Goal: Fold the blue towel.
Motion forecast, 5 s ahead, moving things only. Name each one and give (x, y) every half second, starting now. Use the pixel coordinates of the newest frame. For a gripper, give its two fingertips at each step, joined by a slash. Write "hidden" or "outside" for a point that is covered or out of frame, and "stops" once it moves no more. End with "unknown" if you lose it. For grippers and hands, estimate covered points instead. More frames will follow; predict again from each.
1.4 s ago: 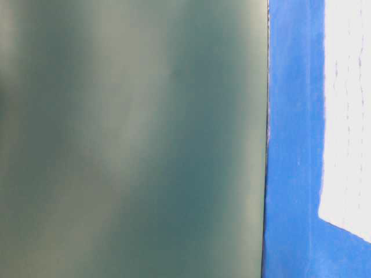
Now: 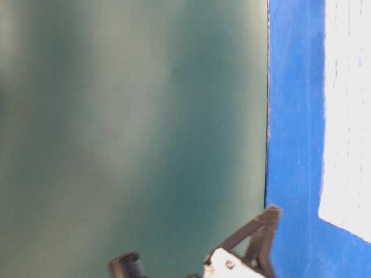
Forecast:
white towel with blue stripes: (349, 116) (349, 116) (349, 116) (347, 116) (339, 120) (343, 126) (358, 133) hidden hidden hidden hidden
left gripper: (272, 206)/(279, 211) (291, 203)/(297, 207) (310, 199)/(315, 204) (322, 197)/(327, 202) (305, 201)/(310, 206) (315, 214)/(321, 219) (349, 231)/(355, 236) outside (369, 261)/(370, 270) (364, 232)/(370, 247) (355, 227)/(370, 238)

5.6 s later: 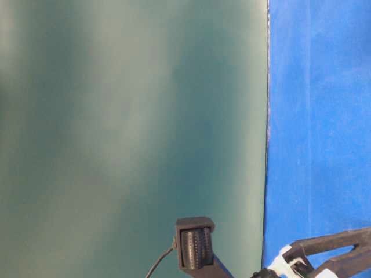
white towel with blue stripes: hidden hidden (344, 139) (336, 136) (326, 102) (319, 56) (305, 32) (315, 20) (333, 36) (328, 81) (331, 99)
left gripper: (370, 229)/(370, 240) (370, 233)/(370, 239) (339, 246)/(344, 252) (313, 247)/(320, 254) (295, 181)/(302, 187) (288, 57)/(295, 64) (278, 0)/(286, 0) (310, 0)/(317, 0) (368, 26)/(370, 29) (370, 74)/(370, 81) (359, 136)/(370, 151)
right gripper: outside outside outside outside outside (205, 39)/(208, 37) (202, 59)/(205, 56) (200, 63)/(203, 60) (216, 82)/(219, 78) (230, 118)/(233, 114) (228, 114)/(231, 111)

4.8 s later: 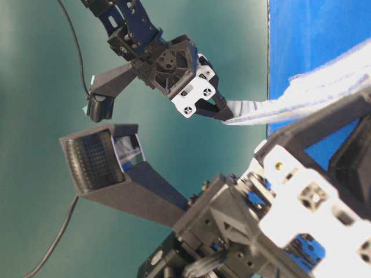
white towel with blue stripes: (328, 86) (335, 117) (335, 117) (335, 117) (335, 117) (335, 117) (335, 117) (335, 117) (331, 116) (329, 115) (344, 109)
left gripper: (370, 87)/(370, 96) (342, 202)/(370, 226) (306, 191)/(325, 213) (270, 179)/(279, 200) (246, 166)/(247, 184) (281, 151)/(284, 159) (295, 146)/(299, 150) (295, 148)/(298, 152) (283, 146)/(286, 150) (280, 143)/(283, 146) (321, 138)/(326, 143)
right gripper: (230, 120)/(233, 116) (226, 107)/(229, 103) (225, 91)/(228, 87) (224, 75)/(228, 72) (232, 66)/(236, 62) (279, 86)/(282, 82) (298, 95)/(301, 91) (296, 96)/(300, 92) (285, 91)/(289, 87) (282, 83)/(285, 78) (315, 57)/(319, 52)

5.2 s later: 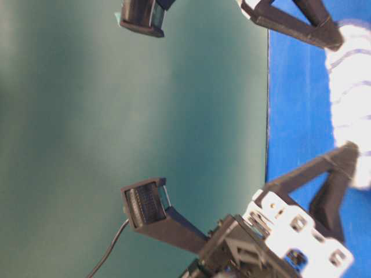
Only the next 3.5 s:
left gripper: (350, 143)/(356, 148) (370, 152)/(370, 159) (370, 158)/(370, 165) (342, 183)/(370, 197) (201, 236)/(211, 272) outside outside outside
right gripper: (336, 49)/(341, 43) (370, 27)/(370, 21) (370, 32)/(370, 24) (329, 34)/(349, 19) (193, 21)/(201, 13) outside outside outside

